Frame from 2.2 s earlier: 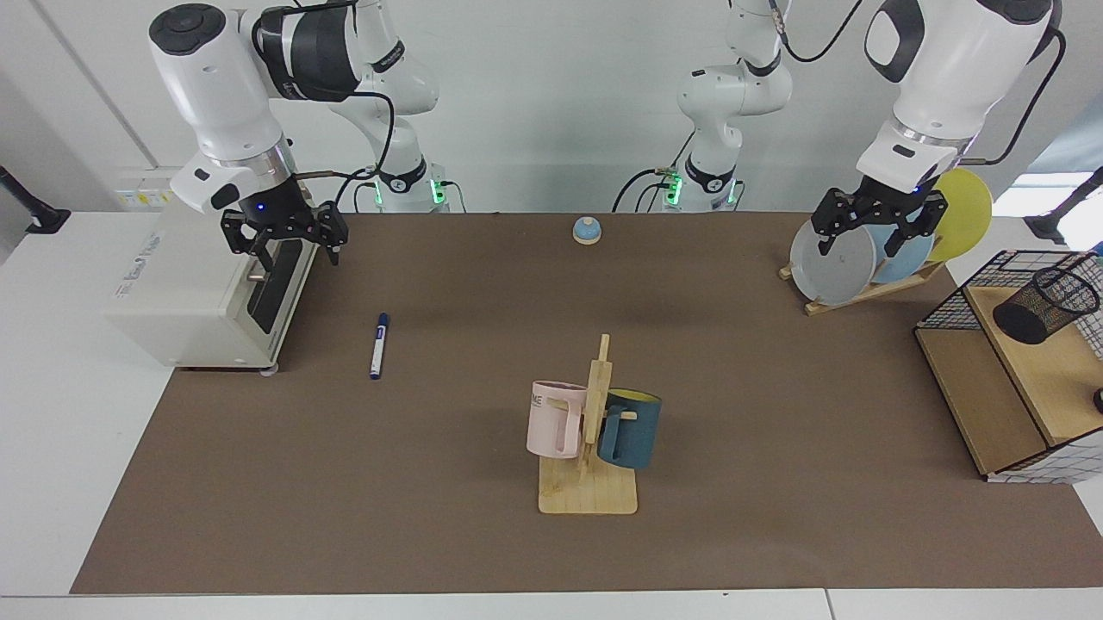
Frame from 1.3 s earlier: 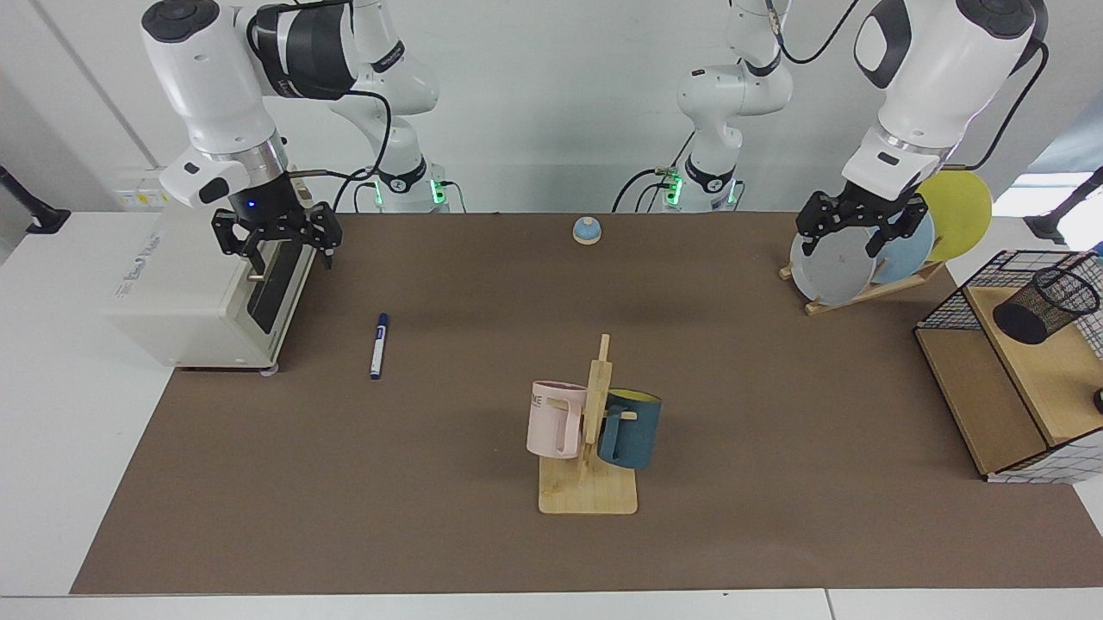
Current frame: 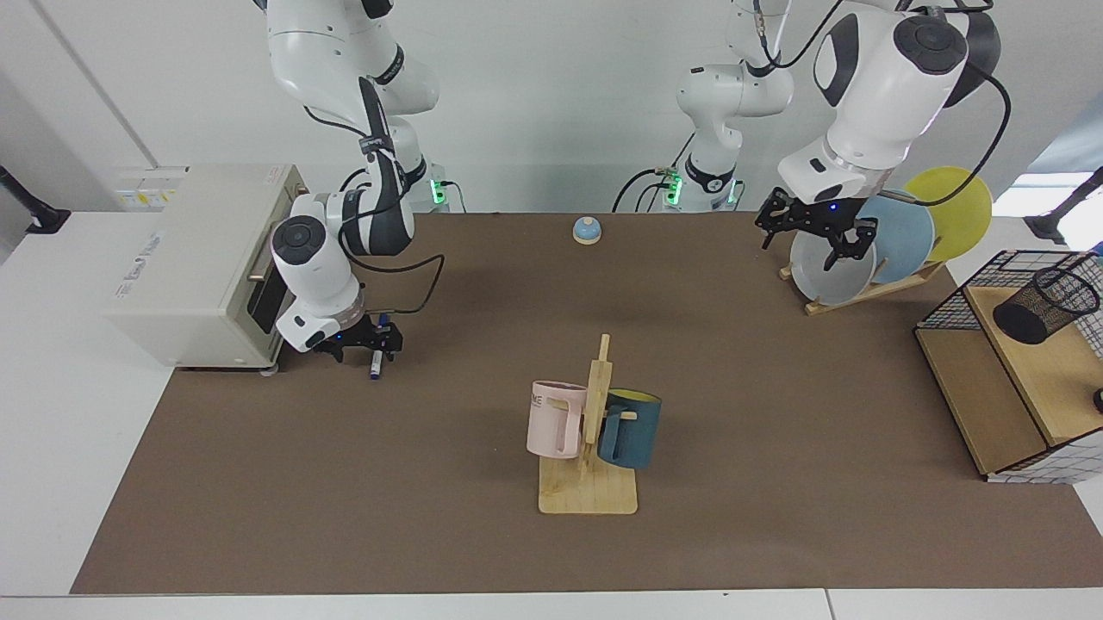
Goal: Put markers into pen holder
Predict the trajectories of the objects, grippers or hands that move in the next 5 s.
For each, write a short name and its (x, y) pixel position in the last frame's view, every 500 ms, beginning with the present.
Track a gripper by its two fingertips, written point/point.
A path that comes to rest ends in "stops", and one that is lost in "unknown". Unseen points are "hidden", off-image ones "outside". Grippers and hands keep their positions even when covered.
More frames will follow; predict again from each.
white marker with blue cap: (379, 346) (379, 346) (377, 346) (379, 340) (416, 310) (486, 263) (552, 223) (575, 213) (582, 210) (588, 202) (611, 202)
robot's left gripper: (766, 246)/(822, 265) (743, 241)/(793, 269) (741, 240)/(788, 273) (736, 244)/(781, 278) (716, 241)/(752, 280) (693, 236)/(716, 279) (642, 226)/(654, 267) (608, 207)/(617, 247) (598, 207)/(605, 236) (600, 212)/(601, 217) (606, 205)/(607, 210)
robot's right gripper: (340, 360)/(387, 358) (347, 359)/(392, 361) (360, 362)/(383, 364) (366, 362)/(374, 363) (382, 328)/(389, 332) (455, 268)/(458, 273) (532, 230)/(533, 236) (555, 218)/(557, 224) (559, 216)/(561, 222) (561, 211)/(563, 218) (514, 206)/(536, 236)

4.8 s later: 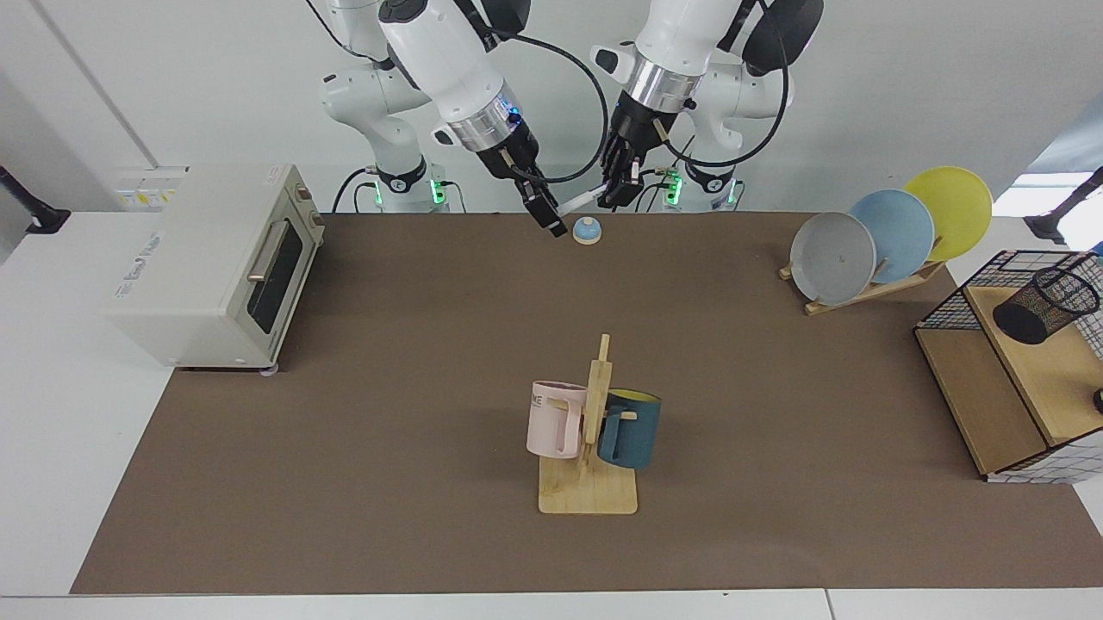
white marker with blue cap: (595, 193) (634, 213) (781, 243) (923, 250) (1028, 243) (1100, 243) (1093, 261) (1081, 275) (1066, 289) (1057, 303) (1055, 303)
robot's left gripper: (601, 206)/(602, 210) (648, 216)/(650, 220) (793, 243)/(797, 247) (933, 241)/(938, 245) (1054, 224)/(1061, 227) outside outside (1086, 266)/(1091, 270) (1063, 242)/(1093, 265) (939, 258)/(988, 296) (841, 280)/(890, 314)
robot's right gripper: (551, 207)/(559, 228) (458, 222)/(492, 246) (340, 256)/(394, 262) (288, 246)/(349, 250) (278, 244)/(336, 247) stops

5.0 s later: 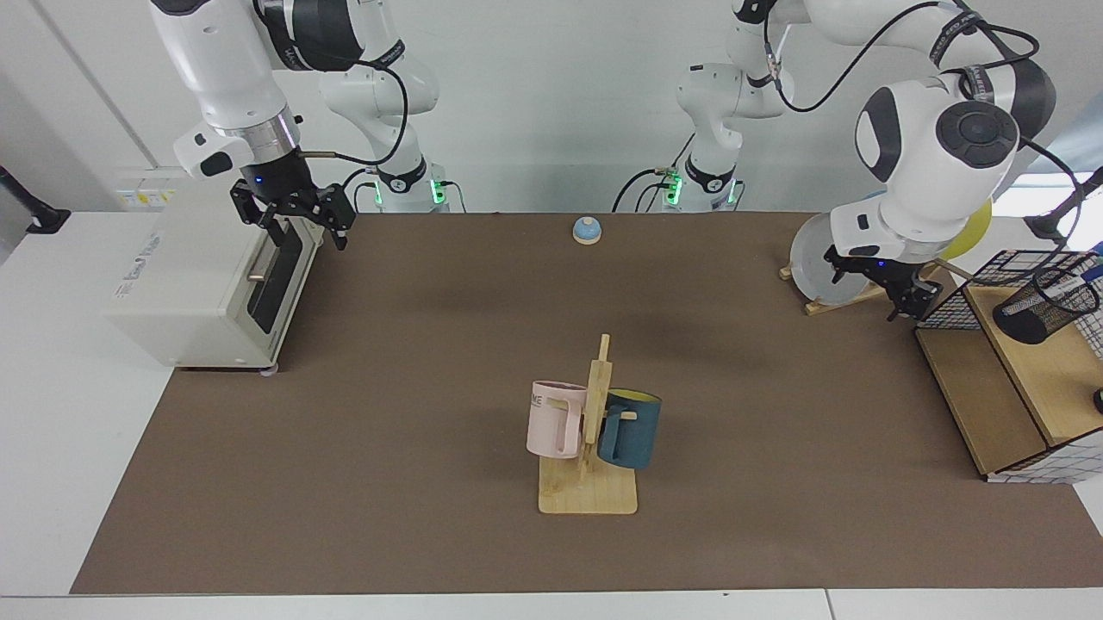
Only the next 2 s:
robot's left gripper: (835, 281)/(885, 314) (776, 280)/(833, 299) (794, 273)/(852, 283) (812, 238)/(871, 244) (808, 249)/(866, 254)

